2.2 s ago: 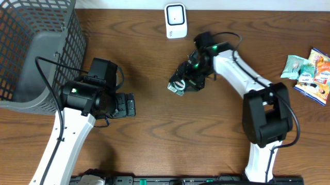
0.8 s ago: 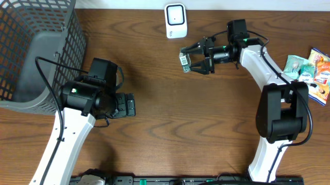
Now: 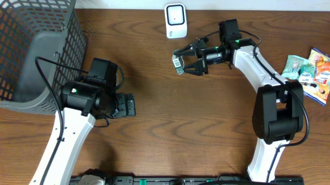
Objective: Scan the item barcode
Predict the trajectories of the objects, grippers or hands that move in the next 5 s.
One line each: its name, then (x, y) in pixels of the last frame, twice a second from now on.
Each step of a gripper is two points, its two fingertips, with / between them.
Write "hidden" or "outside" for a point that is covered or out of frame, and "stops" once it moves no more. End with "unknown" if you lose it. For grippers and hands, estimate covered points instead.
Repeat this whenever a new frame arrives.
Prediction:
small dark green box with round white label: (178, 62) (178, 62) (177, 61) (170, 60) (167, 55) (165, 57) (165, 58) (165, 58) hidden hidden hidden
robot's right gripper: (175, 55)/(178, 68) (175, 55)/(178, 68) (174, 54)/(177, 67) (165, 54)/(171, 64) (167, 44)/(178, 49) (171, 31)/(186, 35) (159, 30)/(177, 32) (156, 32)/(179, 33) (151, 55)/(171, 54) (158, 59)/(171, 58) (160, 59)/(171, 57)

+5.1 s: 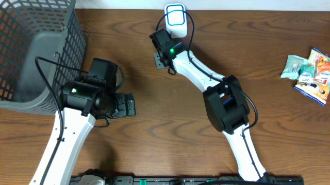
robot's right gripper: (161, 59)/(171, 57) (165, 57)/(176, 54) (167, 72)/(184, 66) (168, 75)/(184, 68) (171, 72)/(183, 68) (166, 54)/(176, 50) (166, 7)/(178, 3) (169, 0)/outside (170, 4)/(181, 2) outside (295, 26)/(309, 30)

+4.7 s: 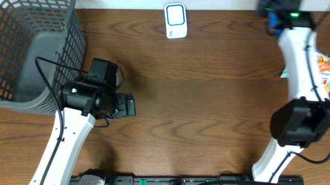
robot's right gripper: (265, 2)/(279, 4) (312, 40)/(328, 46) (308, 49)/outside (302, 35)/(326, 49) (263, 52)/(293, 58) (242, 89)/(270, 91) (242, 89)/(270, 92) (242, 92)/(270, 94) (244, 92)/(274, 90) (235, 112)/(265, 98) (228, 117)/(257, 101)

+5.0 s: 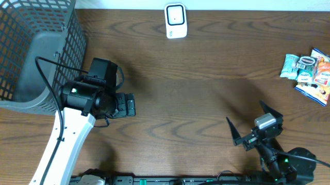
robot's left gripper: (103, 112)/(131, 109) (103, 112)/(131, 109) (103, 112)/(131, 109) (103, 112)/(131, 109) (103, 112)/(131, 109) (103, 112)/(131, 109) (103, 112)/(131, 109) (103, 112)/(131, 109) (103, 112)/(131, 109) (96, 111)/(125, 110) (94, 113)/(123, 110)
robot's right gripper: (228, 117)/(257, 101) (224, 114)/(252, 99) (230, 107)/(259, 99) (240, 105)/(267, 104) (236, 105)/(264, 103) stops

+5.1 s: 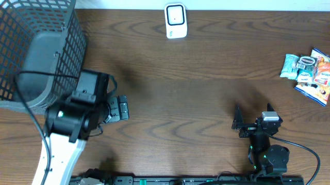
robot's left gripper: (94, 111)/(124, 107) (101, 111)/(128, 115) (101, 115)/(127, 120) (95, 108)/(123, 113) (93, 103)/(120, 107) (89, 100)/(115, 101) (86, 99)/(110, 98) (84, 99)/(109, 98) (83, 97)/(108, 97) (79, 96)/(105, 97) (84, 97)/(109, 97)

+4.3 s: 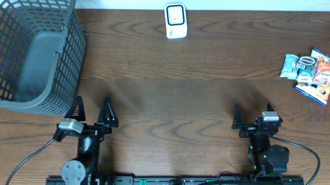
robot's left gripper: (81, 96)/(106, 97) (82, 96)/(107, 97) (86, 99)/(111, 98) (92, 104)/(117, 104) (91, 105)/(117, 105) (90, 105)/(117, 105) (89, 105)/(116, 105) stops

